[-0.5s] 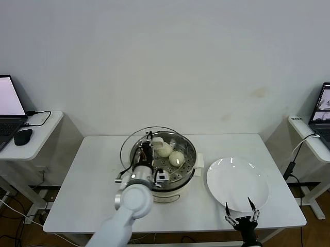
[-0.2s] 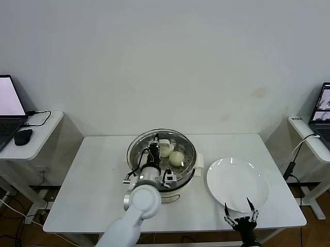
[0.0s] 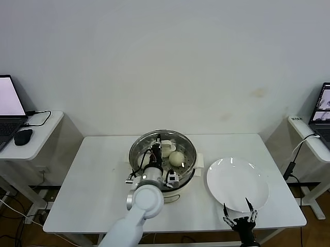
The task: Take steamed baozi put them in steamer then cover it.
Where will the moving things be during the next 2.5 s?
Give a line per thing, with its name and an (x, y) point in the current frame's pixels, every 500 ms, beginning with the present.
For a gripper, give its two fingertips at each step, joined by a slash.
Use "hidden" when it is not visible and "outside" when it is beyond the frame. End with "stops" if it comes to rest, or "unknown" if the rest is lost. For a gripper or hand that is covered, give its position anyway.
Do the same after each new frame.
left gripper: (159, 134)/(159, 148) (161, 136)/(161, 150) (162, 137)/(162, 151) (160, 134)/(161, 152) (148, 134)/(154, 151) (119, 148)/(140, 160)
right gripper: (224, 203)/(245, 198) (224, 203)/(245, 198) (223, 204)/(244, 198) (222, 205)/(243, 199) (220, 206)/(241, 200) (217, 208)/(238, 201)

